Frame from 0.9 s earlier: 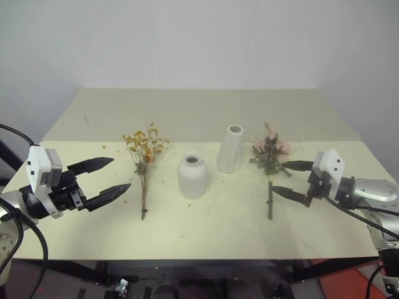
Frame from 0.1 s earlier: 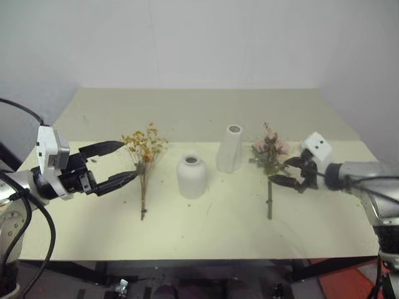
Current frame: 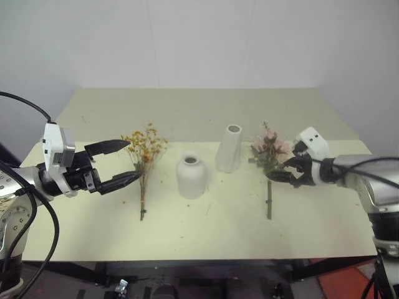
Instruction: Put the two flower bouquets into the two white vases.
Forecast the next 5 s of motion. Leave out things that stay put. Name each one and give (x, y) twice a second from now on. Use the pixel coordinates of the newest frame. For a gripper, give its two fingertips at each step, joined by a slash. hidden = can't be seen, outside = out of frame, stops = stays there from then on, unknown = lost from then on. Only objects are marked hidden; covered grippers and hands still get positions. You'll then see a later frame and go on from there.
pink rose bouquet: (270, 161) (269, 160) (272, 141) (281, 74) (275, 35) (265, 41) (254, 47) (247, 58) (241, 78) (239, 87) (240, 92)
left gripper: (130, 143)/(142, 173) (132, 144)/(145, 174) (133, 145)/(147, 174) (132, 132)/(147, 160) (131, 116)/(147, 142) (133, 116)/(150, 142) (135, 116)/(152, 141) (136, 116)/(152, 141) (134, 121)/(150, 145) (124, 143)/(142, 162) (124, 163)/(140, 177)
right gripper: (282, 164)/(266, 175) (274, 173)/(262, 180) (274, 159)/(268, 163) (270, 105)/(265, 106) (257, 74)/(253, 74) (249, 82)/(245, 83) (241, 91)/(237, 92) (235, 100)/(231, 102) (236, 114)/(228, 118) (249, 133)/(239, 147) (251, 142)/(241, 165)

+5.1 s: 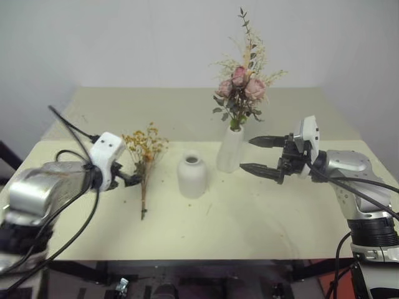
yellow flower bouquet: (144, 162) (144, 160) (134, 138) (141, 50) (177, 47) (194, 68) (195, 108) (195, 123) (195, 126) stops
left gripper: (127, 167)/(142, 179) (139, 174)/(146, 178) (126, 155)/(131, 158) (144, 76)/(148, 77) (183, 82)/(187, 83) (198, 106)/(201, 108) (196, 128)/(203, 136) (160, 147)/(175, 162) (125, 148)/(146, 168) stops
right gripper: (248, 141)/(239, 165) (242, 140)/(234, 167) (243, 140)/(234, 167) (242, 137)/(233, 163) (242, 137)/(233, 164) (244, 139)/(234, 164) (246, 138)/(235, 164) (248, 138)/(237, 164) (251, 143)/(241, 166) (257, 149)/(246, 170) (259, 149)/(248, 171)

